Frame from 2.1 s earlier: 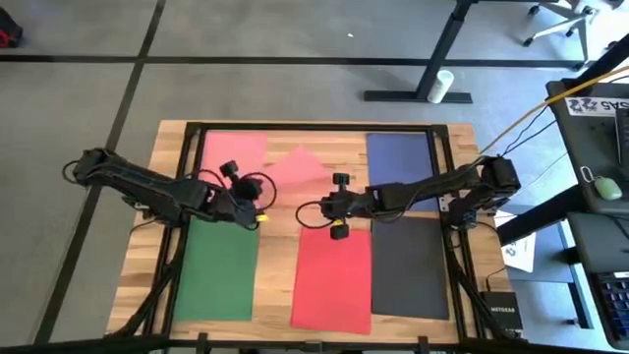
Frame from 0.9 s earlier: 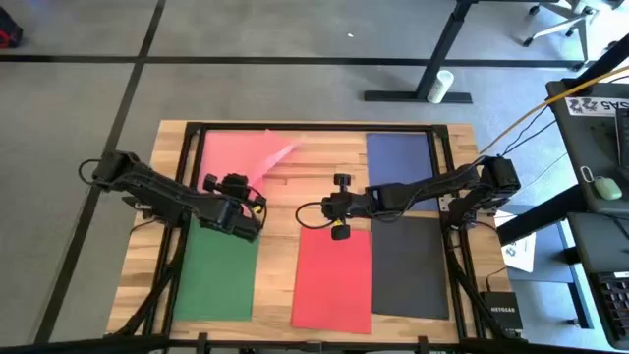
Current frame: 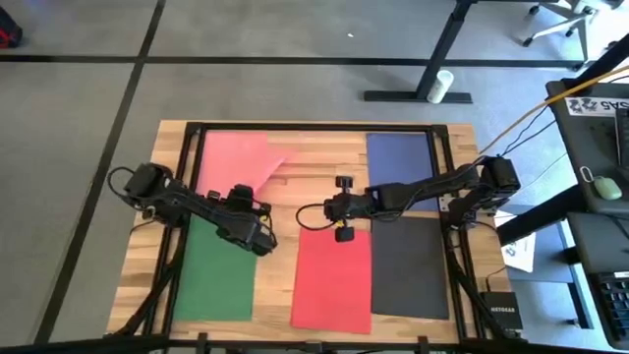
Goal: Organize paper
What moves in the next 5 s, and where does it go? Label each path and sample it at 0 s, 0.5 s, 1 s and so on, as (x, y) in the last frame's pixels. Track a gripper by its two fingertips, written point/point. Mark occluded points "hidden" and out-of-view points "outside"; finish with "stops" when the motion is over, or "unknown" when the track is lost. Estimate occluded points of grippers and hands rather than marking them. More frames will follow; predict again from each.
pink paper sheet: (246, 170) (246, 170) (250, 172) (250, 172) (250, 172) (250, 172) (249, 172) (245, 172) (242, 171) (236, 171) (233, 171)
left gripper: (238, 203)/(236, 201) (236, 205)/(234, 203) (238, 208)/(229, 203) (246, 212)/(232, 204) (260, 215)/(245, 206) (276, 189)/(264, 177) (284, 167)/(272, 154) (281, 163)/(273, 153) (279, 160)/(273, 152) (273, 159)/(268, 152) (270, 180)/(266, 172)

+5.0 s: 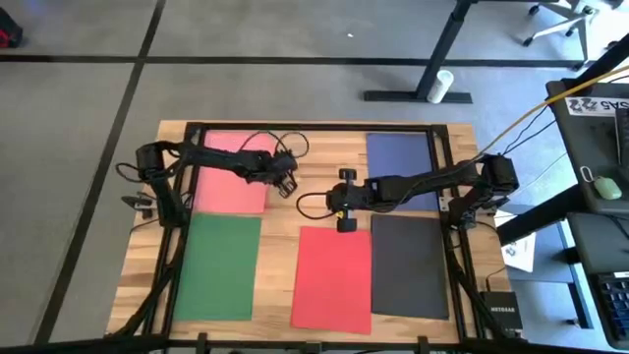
left gripper: (270, 180)/(266, 172) (266, 184)/(264, 176) (265, 180)/(263, 172) (258, 195)/(257, 187) (251, 209)/(251, 202) (247, 214)/(247, 208) (245, 213)/(245, 207) (244, 212)/(244, 206) (248, 215)/(248, 209) (267, 231)/(268, 225) (287, 247)/(288, 242)
right gripper: (345, 205)/(345, 199) (345, 205)/(345, 199) (345, 205)/(345, 199) (345, 205)/(345, 199) (345, 205)/(345, 199) (345, 205)/(345, 199) (345, 205)/(345, 199) (345, 205)/(345, 199) (346, 205)/(346, 199) (352, 206)/(352, 200) (357, 207)/(357, 202)

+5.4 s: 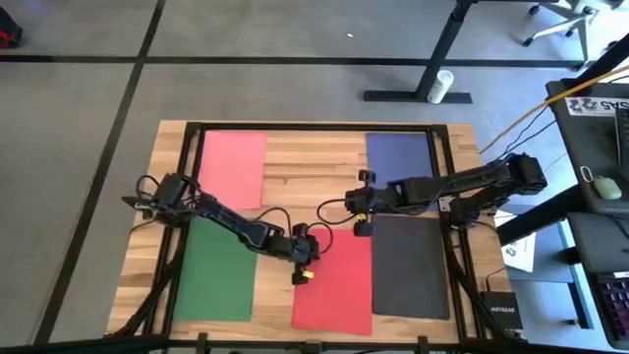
red paper sheet: (334, 280) (327, 275) (320, 270) (317, 267) (317, 267) (317, 267) (316, 269) stops
left gripper: (303, 260)/(304, 255) (297, 256)/(298, 251) (290, 253)/(291, 248) (288, 257)/(289, 252) (290, 263)/(291, 258) (292, 268)/(293, 263) (292, 272)/(293, 267) (290, 274)/(292, 269) (292, 278)/(293, 273) (257, 316)/(259, 311) (235, 327)/(238, 324)

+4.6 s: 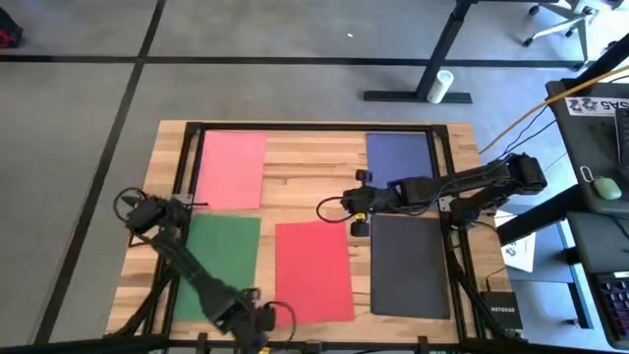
left gripper: (249, 325)/(252, 320) (235, 326)/(238, 322) (234, 321)/(237, 318) (235, 322)/(238, 319) (233, 320)/(236, 317) (234, 320)/(236, 316) (234, 320)/(237, 316) (233, 319)/(236, 315) (232, 319)/(235, 315) (236, 323)/(239, 319) (236, 317)/(239, 313)

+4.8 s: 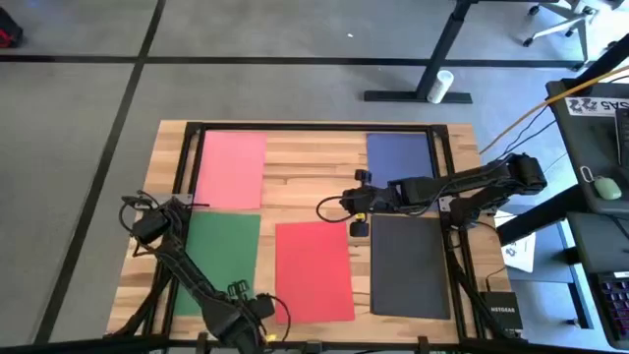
left gripper: (243, 316)/(246, 312) (227, 319)/(230, 315) (221, 319)/(224, 315) (220, 316)/(223, 313) (219, 314)/(222, 311) (219, 314)/(222, 311) (219, 314)/(222, 311) (219, 314)/(222, 311) (219, 314)/(222, 311) (220, 314)/(223, 312) (224, 317)/(227, 314)
right gripper: (358, 208)/(358, 203) (359, 211)/(359, 205) (360, 211)/(360, 206) (360, 211)/(360, 206) (360, 211)/(360, 206) (326, 224)/(325, 218) (293, 230)/(292, 224) (272, 228)/(271, 222) stops

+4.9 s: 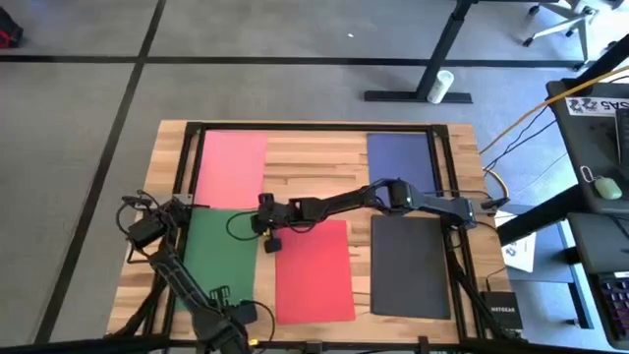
green paper sheet: (219, 260) (219, 260) (218, 261) (218, 263) (217, 265) (217, 262) (220, 261) (221, 269) (223, 276) stops
left gripper: (224, 318)/(227, 315) (222, 314)/(225, 311) (222, 314)/(225, 311) (223, 315)/(226, 312) (223, 316)/(226, 313) (223, 316)/(226, 313) (223, 316)/(226, 313) (221, 317)/(224, 314) (220, 318)/(223, 315) (243, 313)/(246, 310) (248, 311)/(251, 308)
right gripper: (270, 228)/(269, 222) (271, 228)/(270, 222) (271, 229)/(270, 223) (271, 230)/(270, 224) (271, 232)/(270, 226) (270, 232)/(270, 226) (270, 234)/(268, 228) (270, 240)/(269, 234) (271, 246)/(269, 240) (267, 241)/(265, 235) (266, 238)/(264, 232)

